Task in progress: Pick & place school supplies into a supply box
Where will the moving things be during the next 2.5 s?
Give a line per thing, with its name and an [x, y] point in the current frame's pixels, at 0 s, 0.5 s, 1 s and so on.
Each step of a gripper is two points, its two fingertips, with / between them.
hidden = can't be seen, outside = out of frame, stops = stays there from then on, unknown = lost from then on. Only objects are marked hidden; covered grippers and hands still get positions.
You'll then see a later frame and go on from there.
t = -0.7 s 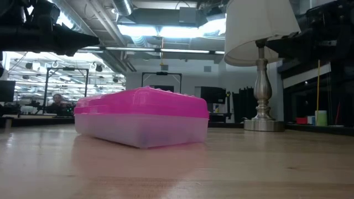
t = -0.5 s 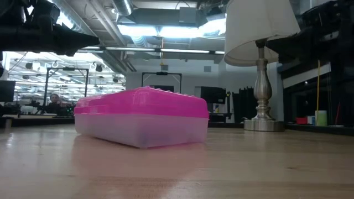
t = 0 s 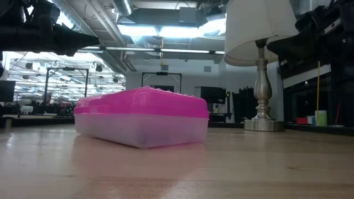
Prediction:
robot's right gripper: [268, 44]/[267, 46] [291, 34]/[289, 36] [296, 29]/[294, 31] stops

